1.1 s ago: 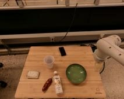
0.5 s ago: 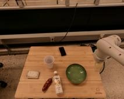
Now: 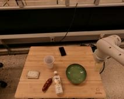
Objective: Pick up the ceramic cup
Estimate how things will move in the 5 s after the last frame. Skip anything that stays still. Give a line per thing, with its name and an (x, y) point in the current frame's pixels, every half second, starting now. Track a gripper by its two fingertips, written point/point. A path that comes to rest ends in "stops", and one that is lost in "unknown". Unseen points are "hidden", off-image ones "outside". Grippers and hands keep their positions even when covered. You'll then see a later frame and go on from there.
robot's right gripper: (96, 71)/(92, 57) (96, 71)/(92, 57) (90, 67)/(85, 54) (87, 64)/(81, 52) (82, 62)/(75, 50) (76, 60)/(68, 49) (72, 59)/(63, 49) (68, 60)/(59, 50) (64, 61)/(55, 52) (62, 62)/(52, 54) (61, 63)/(50, 57)

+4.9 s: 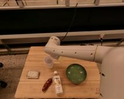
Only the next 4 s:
translucent plastic cup: (49, 62) (49, 62) (49, 62) (49, 62) (49, 62) (50, 62) (50, 61) (51, 61) (51, 59)
robot's right gripper: (61, 63)/(51, 56) (61, 65)/(50, 59) (60, 66)/(48, 61) (59, 66)/(48, 61) (59, 66)/(48, 61) (59, 67)/(48, 62) (57, 66)/(49, 63) (54, 64)/(53, 63) (54, 62)/(54, 62)

